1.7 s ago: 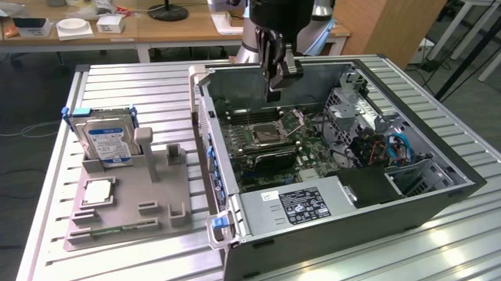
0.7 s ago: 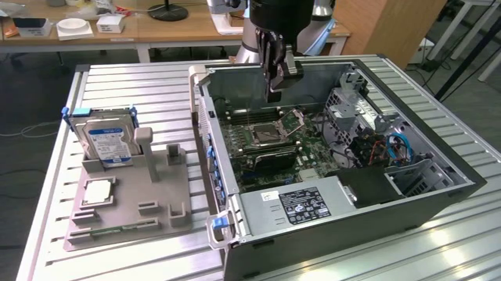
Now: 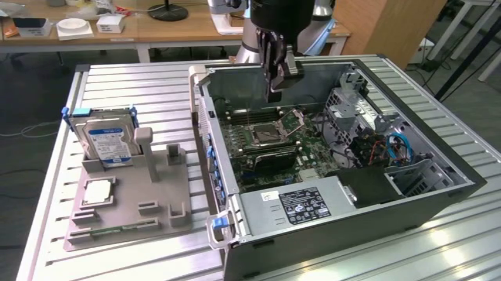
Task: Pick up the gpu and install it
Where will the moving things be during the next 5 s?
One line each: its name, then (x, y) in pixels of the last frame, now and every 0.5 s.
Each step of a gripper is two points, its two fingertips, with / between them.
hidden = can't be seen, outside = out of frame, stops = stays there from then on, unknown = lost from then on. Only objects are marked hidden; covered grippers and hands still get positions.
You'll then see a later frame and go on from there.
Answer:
gripper: (272, 101)/(272, 102) (273, 103)/(273, 103) (273, 108)/(273, 109) (272, 113)/(273, 113) (273, 118)/(273, 118) (274, 122)/(274, 122) (278, 125)/(278, 125) (275, 126)/(275, 126) (275, 128)/(275, 129) (277, 132)/(278, 132) (281, 134)/(282, 135)

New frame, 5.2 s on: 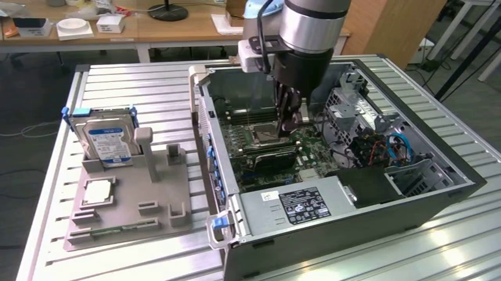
gripper: (282, 136)/(282, 136) (281, 139)/(281, 139) (281, 142)/(281, 142) (280, 145)/(280, 146) (279, 148)/(279, 149) (278, 151)/(278, 152) (278, 153)/(278, 153) (275, 151)/(275, 151) (274, 154)/(275, 154) (274, 157)/(274, 157) (273, 159)/(273, 159)

